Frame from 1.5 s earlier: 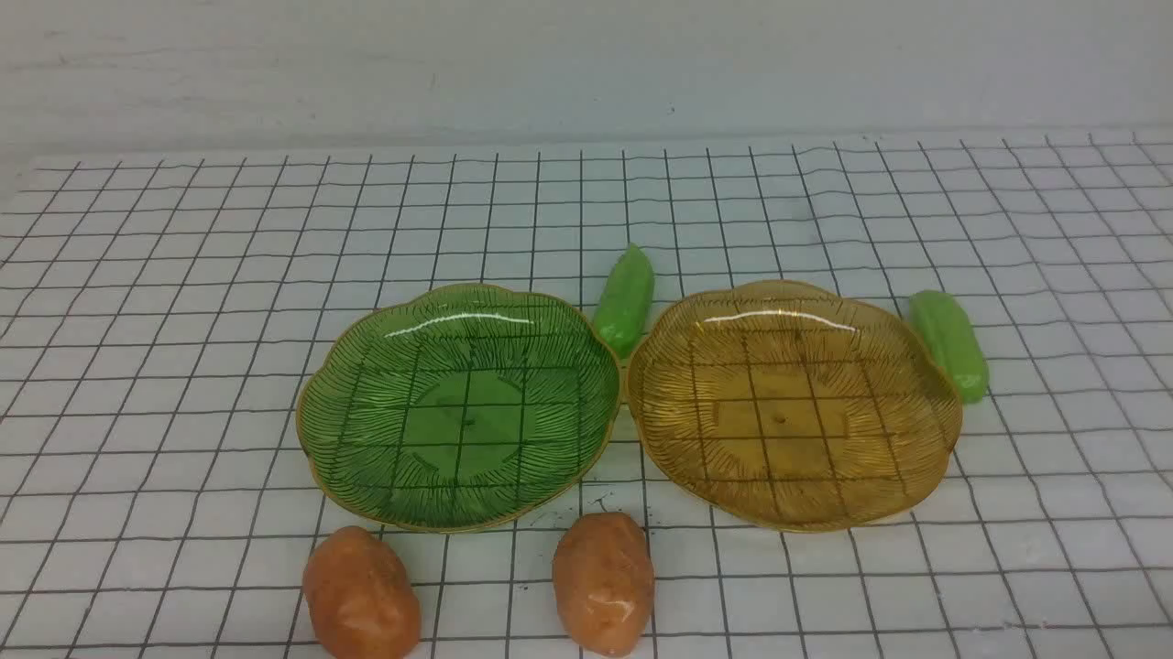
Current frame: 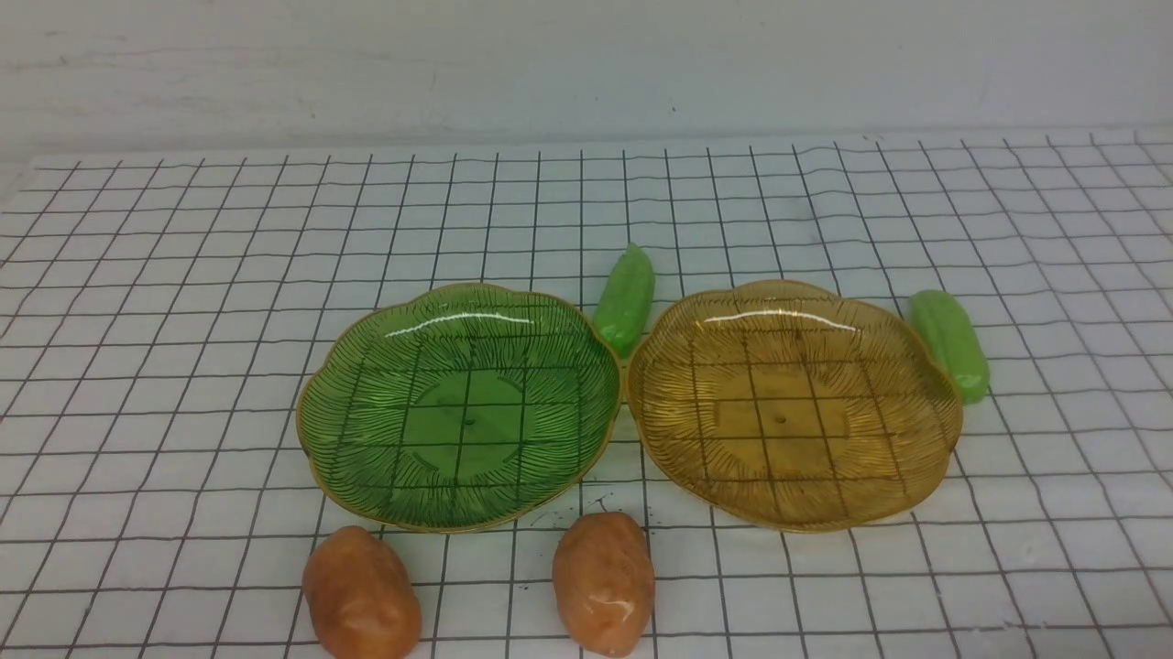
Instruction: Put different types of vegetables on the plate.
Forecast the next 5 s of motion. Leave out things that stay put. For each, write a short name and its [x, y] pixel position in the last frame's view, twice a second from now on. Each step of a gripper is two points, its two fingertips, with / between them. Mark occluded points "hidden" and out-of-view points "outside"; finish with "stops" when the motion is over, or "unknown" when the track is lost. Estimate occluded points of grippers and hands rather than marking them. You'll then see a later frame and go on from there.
brown potato: [363, 595] [363, 595] [363, 595] [363, 595] [370, 598] [385, 546] [401, 479] [413, 429] [410, 441] [416, 449] [416, 449]
robot's left gripper: outside [144, 491]/[144, 491] [291, 580]/[291, 580] [271, 568]/[354, 577] [300, 591]/[401, 583] [323, 601]/[408, 590] [337, 434]/[422, 430] [375, 413]/[450, 419] [385, 395]/[473, 398] [576, 551]/[644, 572] [548, 561]/[651, 576]

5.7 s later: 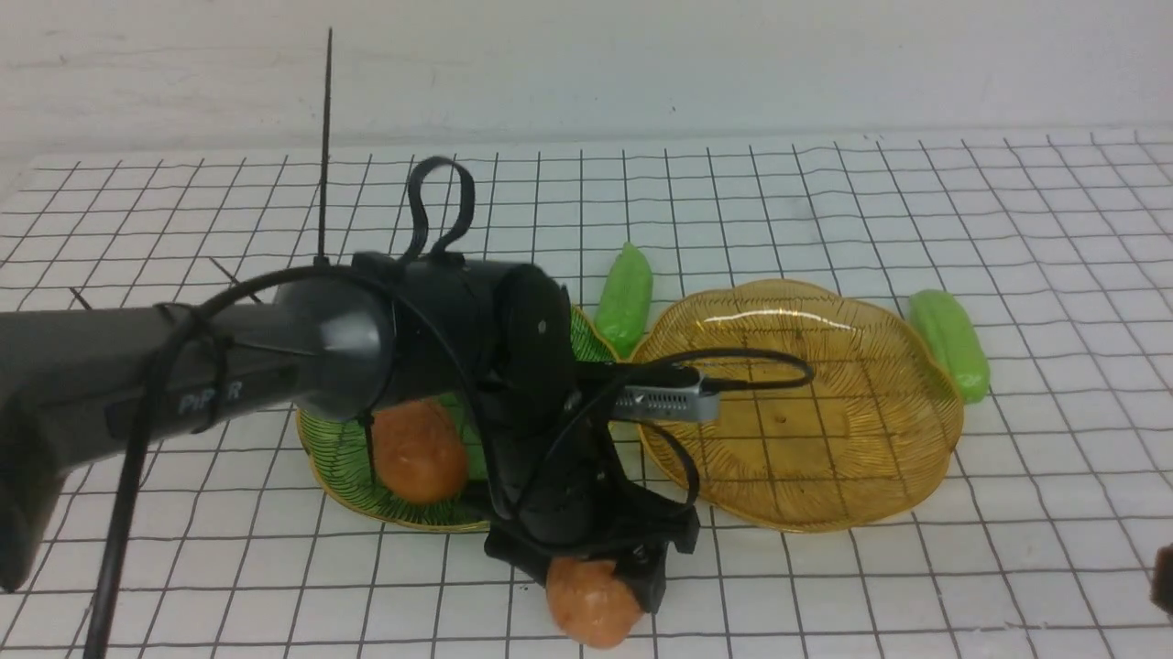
brown potato: [594, 589] [523, 461] [509, 392] [539, 411] [512, 426] [522, 429] stops
pointed green cucumber: [623, 304] [623, 304] [623, 304] [623, 304] [623, 304] [623, 304] [624, 303] [628, 292] [653, 233] [690, 293] [713, 366]
blunt green cucumber: [949, 346] [949, 346] [949, 346] [949, 346] [955, 345] [974, 278] [966, 222] [916, 320] [856, 355] [823, 380] [825, 380]
robot's left gripper: [574, 591]/[650, 604] [470, 370]/[545, 386] [462, 383]/[538, 400] [456, 309]/[536, 334] [557, 203]/[561, 204] [572, 240]/[636, 255] [604, 282]/[666, 296] [615, 296]/[655, 305] [624, 162]/[672, 171] [728, 286]/[777, 301] [666, 329]/[738, 353]
robot's right gripper: [1171, 557]/[1171, 557] outside outside [987, 268]/[1032, 275] [911, 295]/[977, 305] [952, 237]/[995, 241] [878, 233]/[921, 234] [859, 267]/[901, 267] [850, 266]/[911, 268] [956, 155]/[1001, 150] outside

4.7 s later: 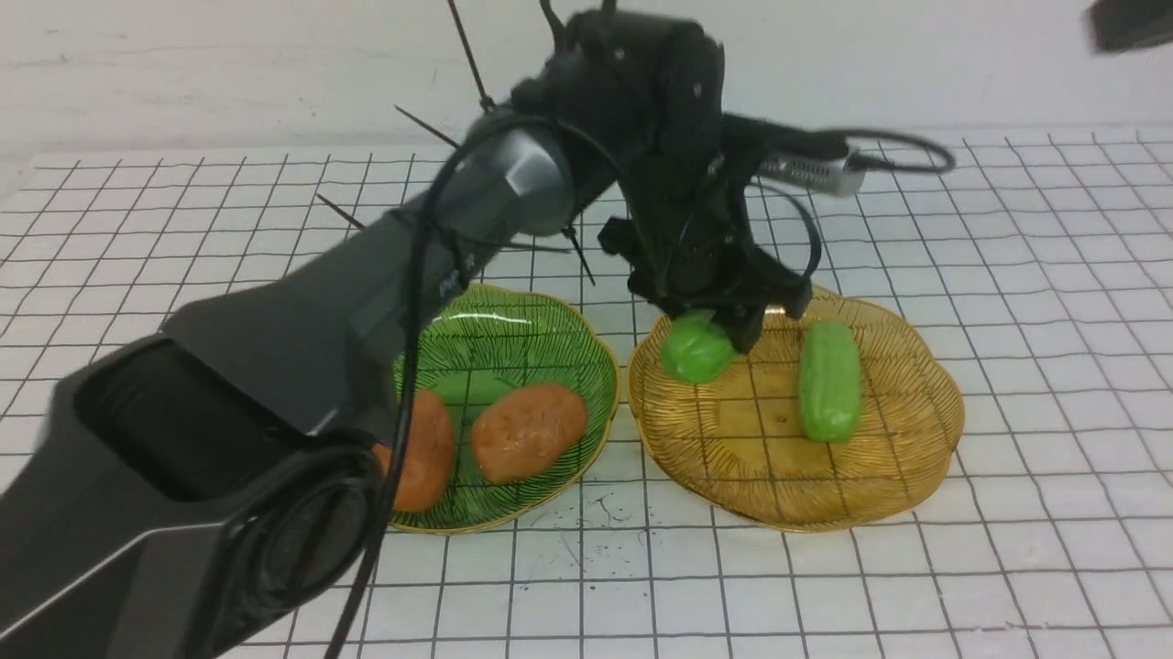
pointed green cucumber: [706, 333] [718, 388] [719, 402] stops
robot's left gripper: [700, 318]/[747, 336] [662, 328]/[747, 356] [708, 175]/[711, 176] [474, 82]/[474, 82] outside outside outside outside outside [33, 605]/[33, 605] outside
robot's right gripper: [1131, 21]/[1148, 18] outside outside outside outside stops

